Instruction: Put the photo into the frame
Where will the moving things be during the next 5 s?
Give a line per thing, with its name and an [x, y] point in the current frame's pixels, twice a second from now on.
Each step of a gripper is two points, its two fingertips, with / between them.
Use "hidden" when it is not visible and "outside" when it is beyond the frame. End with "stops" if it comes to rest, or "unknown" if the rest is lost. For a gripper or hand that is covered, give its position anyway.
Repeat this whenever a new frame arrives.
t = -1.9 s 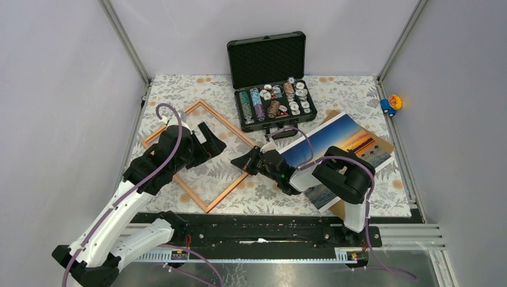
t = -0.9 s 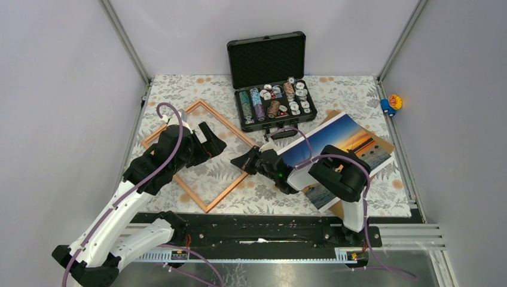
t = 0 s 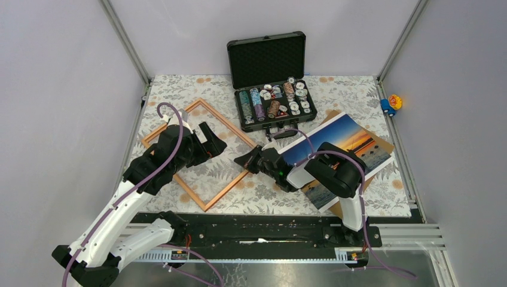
robot's left gripper: [205, 153]/[225, 144] [205, 153]/[225, 143] [207, 152]/[227, 142] [206, 151]/[226, 142] [213, 154]/[233, 147] [167, 167]/[181, 148] [170, 184]/[178, 163] [176, 180]/[183, 160] stops
robot's right gripper: [235, 159]/[235, 159] [233, 159]/[233, 159] [230, 159]/[232, 162] [227, 158]/[241, 166] [260, 151]/[276, 150] [247, 147]/[263, 145] [244, 150]/[259, 148] [237, 148]/[248, 148] [244, 150]/[258, 147] stops

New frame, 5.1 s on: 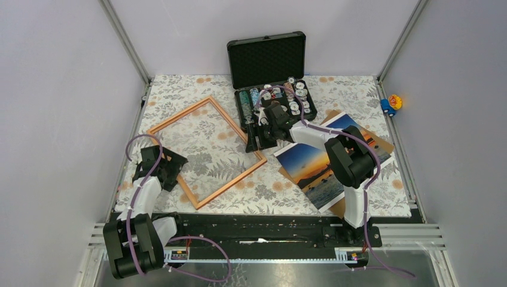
wooden picture frame: [206, 149] [208, 151] [207, 150] [207, 150] [207, 150] [207, 150] [206, 149] [200, 144] [197, 140] stops
robot's left gripper: [177, 181]/[187, 161] [179, 182]/[190, 163] [167, 167]/[180, 148] [145, 155]/[160, 134] [145, 162]/[161, 141] [147, 162]/[162, 142] [156, 164]/[171, 145] [167, 171]/[178, 152] [179, 164]/[183, 146] [182, 156]/[182, 144] [182, 157]/[183, 147]
robot's right gripper: [246, 152]/[258, 149] [249, 154]/[264, 150] [248, 152]/[267, 144] [199, 189]/[213, 181] [188, 205]/[200, 198] [190, 202]/[197, 197] [194, 198]/[198, 196] [189, 182]/[193, 180] [190, 182]/[193, 180] [189, 178]/[193, 176] [184, 184]/[200, 174]

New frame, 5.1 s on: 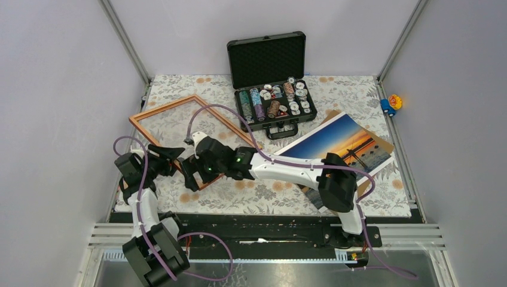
robot's right gripper: [187, 185]/[205, 171] [237, 135]/[256, 129] [249, 137]/[266, 135] [246, 133]/[262, 135] [245, 133]/[256, 134] [243, 140]/[255, 140] [243, 142]/[254, 141] [241, 143]/[253, 142] [240, 145]/[252, 143] stops

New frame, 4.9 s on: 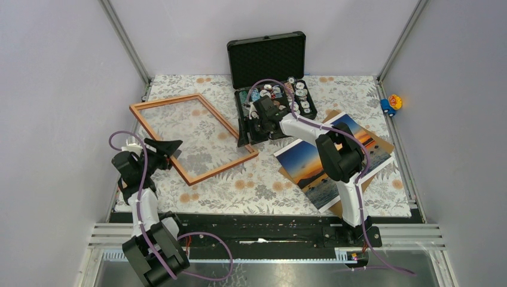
wooden picture frame: [194, 136] [194, 136] [193, 136] [192, 139] [191, 145] [195, 151] stops
robot's left gripper: [180, 150]/[181, 140] [180, 146]/[180, 140] [180, 149]/[179, 137] [180, 154]/[181, 140] [172, 165]/[177, 146] [154, 186]/[162, 163] [193, 144]/[210, 134] [256, 162]/[274, 163] [277, 175]/[295, 176] [294, 177]/[311, 177] [298, 173]/[315, 174]
robot's right gripper: [238, 146]/[250, 144] [238, 148]/[250, 146] [237, 148]/[249, 146] [233, 151]/[246, 148] [233, 147]/[249, 141] [234, 148]/[251, 143] [261, 155]/[280, 148] [307, 160]/[328, 166] [329, 166]/[347, 181] [340, 181]/[355, 201] [337, 186]/[352, 205]

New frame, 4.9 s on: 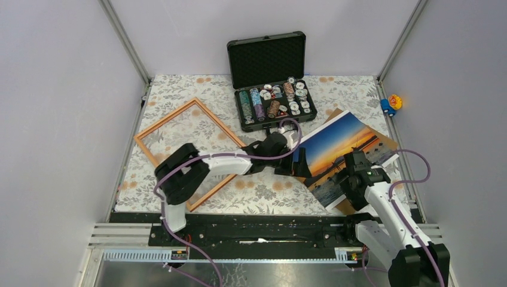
sunset photo with white back: [339, 158] [339, 158] [337, 152] [336, 152] [336, 152] [336, 152] [336, 152] [336, 152] [336, 151] [338, 148] [358, 122]
robot's left gripper: [295, 174]/[311, 176] [305, 173]/[321, 172] [303, 170]/[320, 169] [302, 169]/[319, 169] [302, 169]/[318, 169] [302, 169]/[317, 169] [302, 169]/[317, 169] [302, 169]/[317, 169] [302, 169]/[317, 169] [301, 172]/[317, 173] [277, 141]/[296, 148]
robot's right gripper: [337, 185]/[352, 204] [333, 180]/[346, 199] [329, 173]/[340, 192] [336, 171]/[346, 190] [341, 176]/[349, 189] [338, 177]/[345, 191] [325, 186]/[334, 202] [319, 191]/[324, 205] [324, 179]/[328, 192] [335, 181]/[335, 181] [353, 140]/[353, 140]

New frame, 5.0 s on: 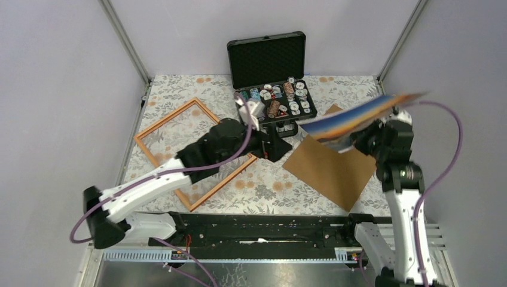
sunset photo with white back: [360, 120] [302, 128] [245, 142] [199, 153] [201, 150] [201, 147] [198, 145] [197, 154] stops
robot's left gripper: [272, 138]/[291, 146] [215, 134]/[240, 136] [145, 123]/[158, 126] [146, 124]/[159, 128] [149, 125]/[162, 128] [154, 124]/[168, 126] [159, 125]/[174, 127] [176, 124]/[195, 126] [193, 127]/[215, 129] stops
robot's right gripper: [351, 134]/[351, 134] [279, 103]/[279, 103] [229, 136]/[229, 136] [205, 161]/[205, 161] [203, 164]/[203, 164] [204, 170]/[204, 170] [194, 180]/[203, 162] [205, 192]/[221, 172] [247, 153]/[266, 155] [242, 153]/[258, 160] [249, 156]/[253, 158]

